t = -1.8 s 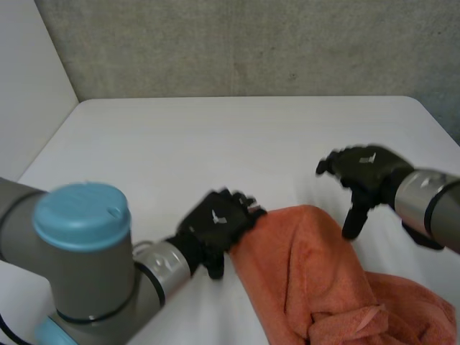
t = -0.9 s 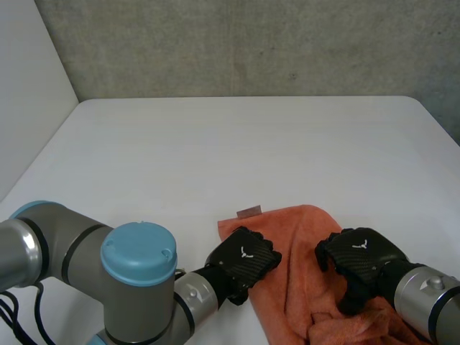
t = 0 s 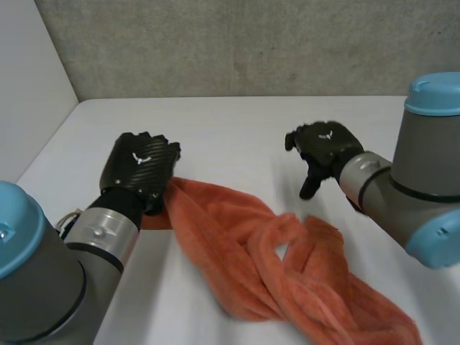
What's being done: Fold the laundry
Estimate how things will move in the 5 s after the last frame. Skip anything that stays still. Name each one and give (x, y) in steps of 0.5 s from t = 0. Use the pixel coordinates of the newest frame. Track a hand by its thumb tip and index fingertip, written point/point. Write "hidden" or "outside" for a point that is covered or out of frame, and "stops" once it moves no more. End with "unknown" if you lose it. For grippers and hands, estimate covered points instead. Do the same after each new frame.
orange towel: (279, 266) (251, 258) (231, 233) (213, 202) (216, 214) (214, 214) (198, 184) (214, 176) (213, 196) (204, 185) (198, 181)
left robot hand: (160, 206)/(172, 177) (139, 203)/(148, 180) (129, 181)/(139, 164) (120, 152)/(132, 140) (137, 159)/(143, 148) (132, 157)/(138, 146) (118, 130)/(125, 118) (117, 128)/(125, 116) (130, 147)/(137, 135) (123, 122)/(131, 110) (119, 111)/(128, 98)
right robot hand: (304, 196)/(288, 149) (292, 300)/(270, 237) (302, 247)/(285, 204) (324, 147)/(314, 132) (334, 162)/(328, 106) (282, 271)/(264, 206) (329, 164)/(320, 138) (364, 140)/(358, 102) (316, 210)/(305, 161) (282, 233)/(271, 189) (277, 215)/(270, 182)

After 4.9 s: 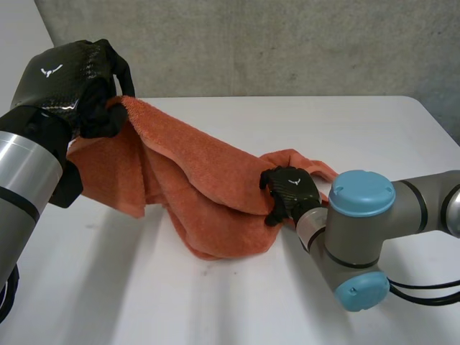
orange towel: (197, 181) (203, 178) (210, 174) (240, 85) (250, 80) (248, 131) (246, 172) (245, 171) (242, 172) (240, 180) (239, 180)
left robot hand: (121, 110)/(129, 97) (112, 114)/(120, 101) (103, 117)/(110, 104) outside outside outside (121, 173)/(127, 158) (121, 177)/(127, 162) (121, 205)/(127, 186) (103, 243)/(116, 209) (113, 248)/(124, 222)
right robot hand: (270, 222)/(262, 188) (313, 176)/(307, 152) (357, 131)/(352, 116) outside outside outside (368, 234)/(361, 195) (358, 219)/(354, 200) (378, 189)/(377, 176) (391, 186)/(391, 176) (383, 193)/(382, 182)

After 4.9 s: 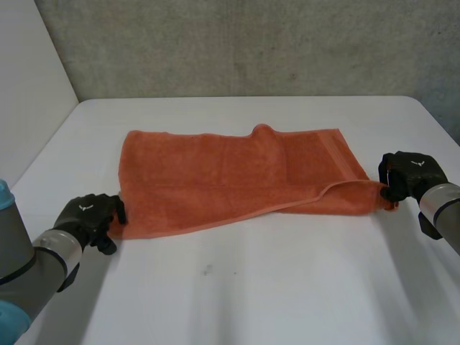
orange towel: (239, 180) (239, 180) (239, 180) (239, 180) (241, 177) (243, 174) (246, 171) (242, 166) (245, 168) (260, 189) (265, 204)
left robot hand: (112, 250)/(124, 222) (116, 239)/(125, 220) (118, 236)/(127, 219) (122, 238)/(130, 221) (115, 212)/(123, 194) (105, 178)/(114, 159) (94, 144)/(105, 125) (113, 174)/(123, 154) (113, 194)/(125, 171) (90, 188)/(104, 166) (107, 200)/(120, 182)
right robot hand: (384, 193)/(383, 182) (381, 196)/(380, 185) (380, 198)/(379, 187) (380, 198)/(379, 187) (386, 179)/(381, 166) (392, 156)/(384, 141) (399, 132)/(387, 115) (381, 167)/(371, 147) (393, 192)/(380, 170) (440, 188)/(421, 169) (420, 204)/(402, 186)

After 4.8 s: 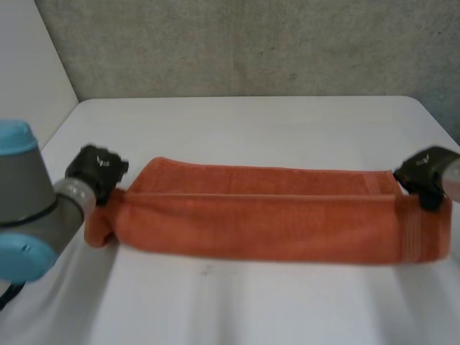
orange towel: (269, 214) (259, 189) (249, 165) (267, 192) (277, 177) (270, 70) (264, 109) (274, 196) (283, 209) (282, 127) (277, 9)
left robot hand: (103, 201)/(116, 184) (114, 198)/(126, 178) (124, 194)/(135, 172) (105, 219)/(120, 197) (107, 161)/(121, 139) (95, 57)/(107, 34) (111, 141)/(123, 118) (107, 234)/(125, 212) (104, 219)/(121, 199) (118, 189)/(131, 171) outside
right robot hand: (428, 207)/(409, 190) (407, 200)/(392, 181) (386, 193)/(374, 172) (448, 216)/(431, 198) (452, 166)/(436, 147) (451, 63)/(444, 37) (432, 147)/(422, 122) (443, 236)/(435, 213) (452, 239)/(440, 217) (444, 220)/(425, 201) outside

